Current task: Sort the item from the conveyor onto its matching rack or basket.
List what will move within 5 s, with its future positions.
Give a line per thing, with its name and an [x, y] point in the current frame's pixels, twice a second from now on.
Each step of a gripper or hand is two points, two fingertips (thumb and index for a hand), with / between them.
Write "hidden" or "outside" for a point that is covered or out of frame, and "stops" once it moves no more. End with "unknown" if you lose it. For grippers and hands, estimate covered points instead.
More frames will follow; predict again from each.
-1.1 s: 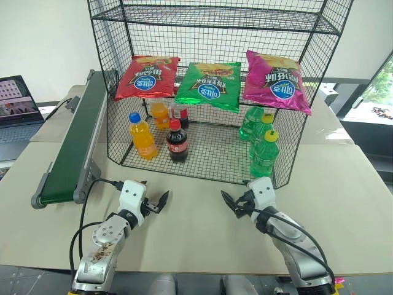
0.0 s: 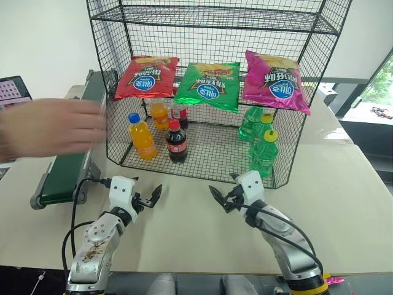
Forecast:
green soda bottle with yellow cap: [265, 155] [235, 140] [110, 77] [90, 62] [84, 69] [78, 81] [71, 94] [61, 112] [47, 135] [35, 157] [49, 159]
left gripper: [138, 177]/[162, 184] [138, 175]/[161, 182] [140, 176]/[163, 183] [136, 176]/[160, 183] [112, 170]/[141, 175] [46, 159]/[83, 158] [17, 161]/[53, 153] [15, 155]/[51, 148] [15, 153]/[49, 145] [18, 151]/[48, 145] [38, 148]/[65, 146]
right gripper: [209, 186]/[230, 174] [209, 188]/[231, 177] [211, 188]/[232, 177] [210, 186]/[230, 173] [208, 182]/[227, 167] [190, 171]/[204, 146] [160, 164]/[165, 129] [159, 166]/[164, 129] [157, 163]/[162, 126] [156, 162]/[162, 125] [163, 165]/[170, 132]
human hand: [77, 103]/[106, 107] [227, 105]/[253, 112] [85, 30]/[121, 61] [77, 41]/[80, 30] [66, 41]/[61, 17] outside outside outside outside outside outside

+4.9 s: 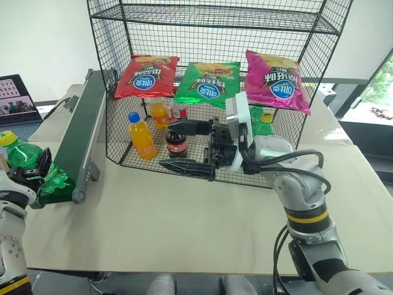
green soda bottle with yellow cap: [34, 162] [111, 144] [150, 145] [163, 144] [166, 146] [162, 158] [193, 155] [227, 154] [250, 154] [255, 152] [254, 152]
left gripper: [20, 152]/[48, 147] [111, 130]/[131, 138] [158, 131]/[171, 145] [173, 131]/[185, 146] [175, 133]/[187, 148] [172, 136]/[188, 158] [174, 144]/[187, 167] [178, 152]/[190, 174] [180, 155]/[191, 177] stops
right gripper: [159, 162]/[166, 127] [179, 179]/[185, 151] [170, 177]/[177, 154] [161, 175]/[170, 155] [162, 173]/[171, 157] [160, 185]/[169, 167] [187, 177]/[200, 164] [218, 168]/[236, 161] [238, 162]/[261, 158] [240, 158]/[266, 155] [242, 159]/[269, 156]

